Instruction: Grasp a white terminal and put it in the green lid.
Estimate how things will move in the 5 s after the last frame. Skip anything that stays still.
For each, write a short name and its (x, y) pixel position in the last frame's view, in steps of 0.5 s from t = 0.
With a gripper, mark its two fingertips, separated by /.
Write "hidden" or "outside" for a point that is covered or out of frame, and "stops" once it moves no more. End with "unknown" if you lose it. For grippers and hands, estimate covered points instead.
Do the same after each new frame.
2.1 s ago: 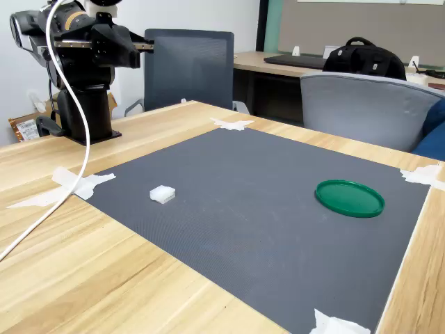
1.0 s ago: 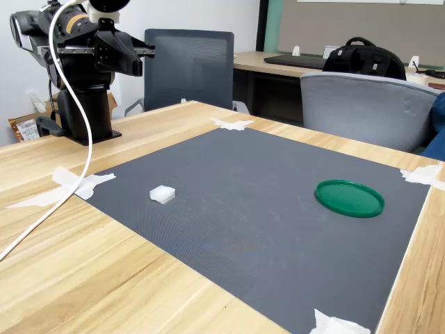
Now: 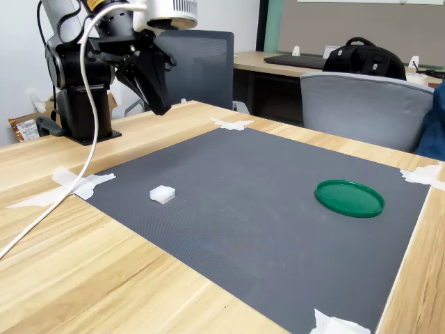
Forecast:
gripper: (164, 111)/(164, 111) (164, 98)/(164, 98) (159, 95)/(154, 96) (156, 112)/(137, 117) (151, 138)/(131, 148) (153, 147)/(140, 162) (144, 156)/(130, 172) (159, 162)/(152, 179) (162, 170)/(154, 189) (163, 180)/(153, 200) (162, 186)/(154, 201)

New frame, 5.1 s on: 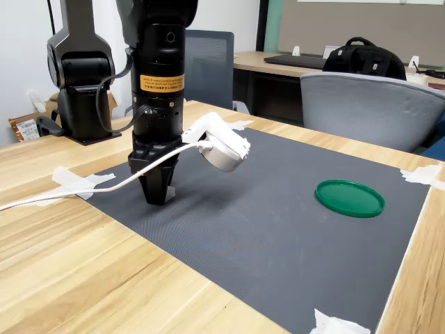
white terminal block: (163, 194) (191, 153) (264, 105) (320, 115) (329, 148) (339, 180) (343, 193) stops
gripper: (162, 186)/(154, 201) (182, 155)/(175, 166) (262, 88)/(266, 94) (328, 126)/(341, 133) (336, 178)/(350, 189) (333, 180)/(348, 195) (348, 146)/(368, 159) (355, 69)/(356, 69) (307, 23)/(307, 23) outside (170, 40)/(170, 40)

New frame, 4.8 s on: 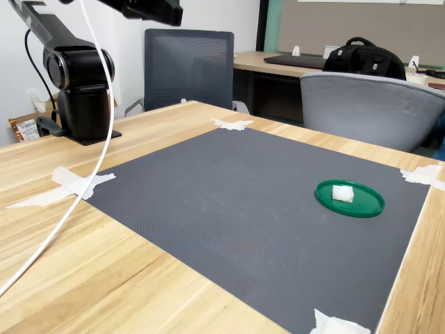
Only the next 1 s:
gripper: (179, 21)/(179, 21) (161, 54)/(161, 54) (156, 66)/(156, 66)

